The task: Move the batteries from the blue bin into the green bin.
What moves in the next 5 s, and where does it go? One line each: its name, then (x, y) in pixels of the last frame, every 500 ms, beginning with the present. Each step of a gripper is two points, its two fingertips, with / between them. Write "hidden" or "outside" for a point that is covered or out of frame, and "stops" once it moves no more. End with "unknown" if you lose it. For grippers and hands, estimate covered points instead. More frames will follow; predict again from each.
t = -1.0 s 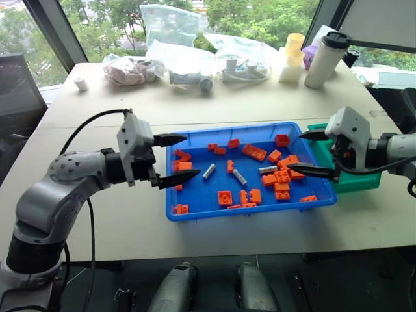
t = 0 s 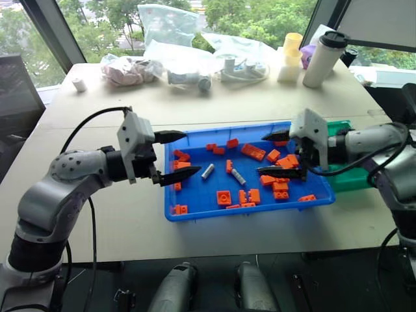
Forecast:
gray battery: (207, 171) (205, 171) (204, 171) (203, 164) (314, 131) hidden hidden hidden hidden hidden hidden
gray battery: (239, 176) (235, 176) (234, 175) (234, 175) (234, 175) (235, 176) (237, 176) (238, 176) (279, 148) (339, 122) (333, 161)
left gripper: (188, 135)/(202, 168) (181, 131)/(198, 163) (178, 130)/(196, 161) (179, 129)/(197, 160) (191, 128)/(208, 159) (195, 128)/(210, 159) (193, 129)/(209, 161) (190, 128)/(207, 160) (189, 130)/(205, 161) (191, 131)/(207, 162) (194, 131)/(209, 162)
right gripper: (261, 138)/(255, 170) (221, 152)/(222, 180) (202, 160)/(206, 185) (203, 161)/(203, 167) (317, 130)/(316, 136) (311, 144)/(307, 155) (263, 159)/(254, 178) (242, 170)/(230, 189) (280, 146)/(276, 152) (337, 107)/(328, 118) (328, 117)/(304, 138)

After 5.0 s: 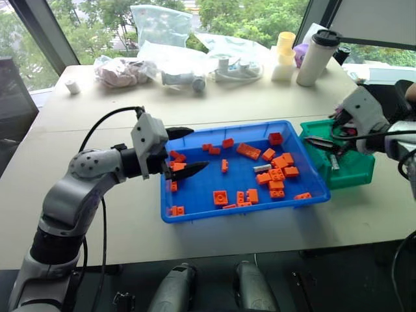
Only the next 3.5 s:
gray battery: (333, 161) hidden hidden hidden hidden (341, 165) (342, 167) (333, 166)
gray battery: (263, 168) (267, 169) (270, 172) (270, 173) (273, 162) (281, 132) (321, 120) (340, 164)
right gripper: (328, 117)/(304, 138) (272, 152)/(265, 165) (273, 162)/(266, 171) (274, 166)/(266, 176) (270, 159)/(266, 166) (278, 130)/(275, 136) (321, 103)/(312, 113) (349, 111)/(324, 134)

